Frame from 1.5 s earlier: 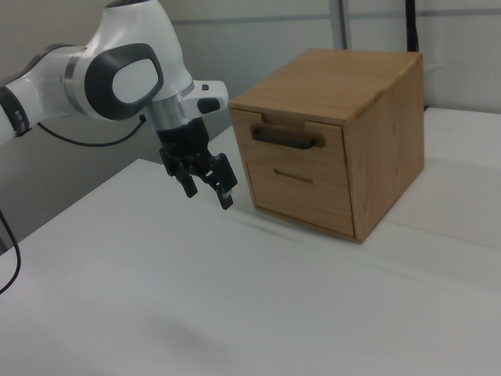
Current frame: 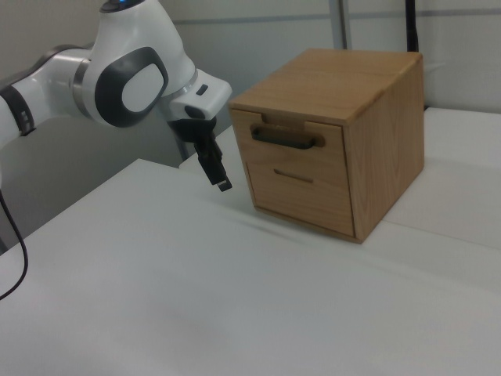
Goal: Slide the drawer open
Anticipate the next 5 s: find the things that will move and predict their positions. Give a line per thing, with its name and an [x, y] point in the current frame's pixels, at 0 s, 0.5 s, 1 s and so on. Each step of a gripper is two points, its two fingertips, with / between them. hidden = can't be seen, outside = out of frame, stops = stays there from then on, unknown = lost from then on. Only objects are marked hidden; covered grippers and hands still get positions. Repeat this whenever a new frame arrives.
wooden drawer with black handle: [315, 128] [315, 128] [315, 128] [315, 128] [314, 129] [312, 131] [310, 133] [307, 137] stops
gripper: [227, 188]/[219, 158] [244, 190]/[252, 156] [266, 161]/[273, 126] [284, 159]/[289, 128] [289, 155]/[291, 142] [289, 151]/[291, 144] [280, 158]/[282, 151] [251, 159]/[253, 151] [246, 163]/[248, 155] [239, 184]/[243, 177] [245, 163]/[249, 153]

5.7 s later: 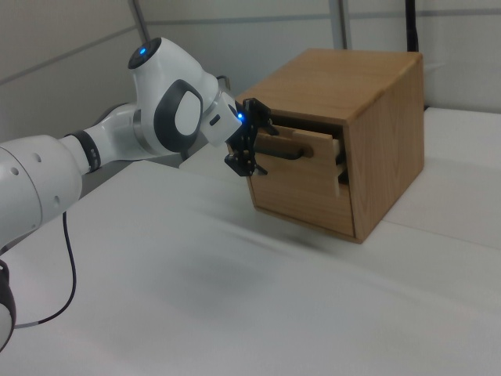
wooden drawer with black handle: [305, 138] [304, 139] [300, 143] [294, 150] [279, 163] [273, 168] [268, 173] [262, 179] stops
gripper: [265, 172]/[276, 136] [276, 187]/[285, 157] [283, 178]/[286, 165] [272, 177]/[273, 173] [253, 192]/[254, 189] [237, 205]/[238, 202] [226, 212]/[228, 209] [209, 213]/[219, 189] [196, 218]/[198, 184] [185, 225]/[167, 206] [181, 234]/[150, 225]

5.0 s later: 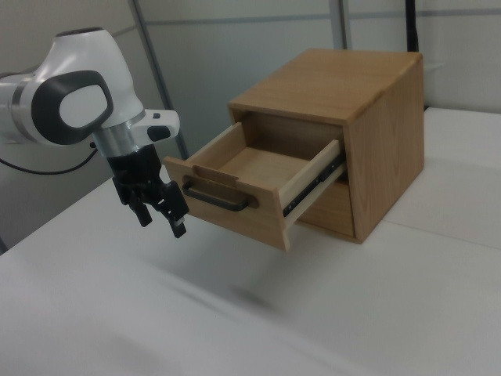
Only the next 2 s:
gripper: [181, 234]/[150, 225] [173, 235]/[141, 226] [169, 230]/[136, 222] stops

